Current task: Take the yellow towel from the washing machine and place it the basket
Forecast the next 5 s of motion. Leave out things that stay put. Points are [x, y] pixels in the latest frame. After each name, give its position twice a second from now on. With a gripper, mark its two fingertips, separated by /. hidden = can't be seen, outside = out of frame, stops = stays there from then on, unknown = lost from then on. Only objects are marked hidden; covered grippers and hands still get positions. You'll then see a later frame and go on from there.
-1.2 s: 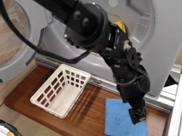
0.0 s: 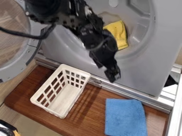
yellow towel: [110, 38] [110, 38] [110, 38] [108, 38] [106, 39] [104, 44] [92, 58] [77, 74] [67, 87] [63, 94] [64, 95]
black robot gripper: [100, 68]/[112, 82] [99, 56]/[111, 69] [98, 45]/[110, 57] [99, 43]/[108, 51] [99, 46]/[105, 51] [98, 48]/[102, 52] [85, 61]/[89, 65] [69, 77]/[73, 81] [58, 90]/[63, 94] [56, 96]/[61, 99] [58, 97]/[65, 100]

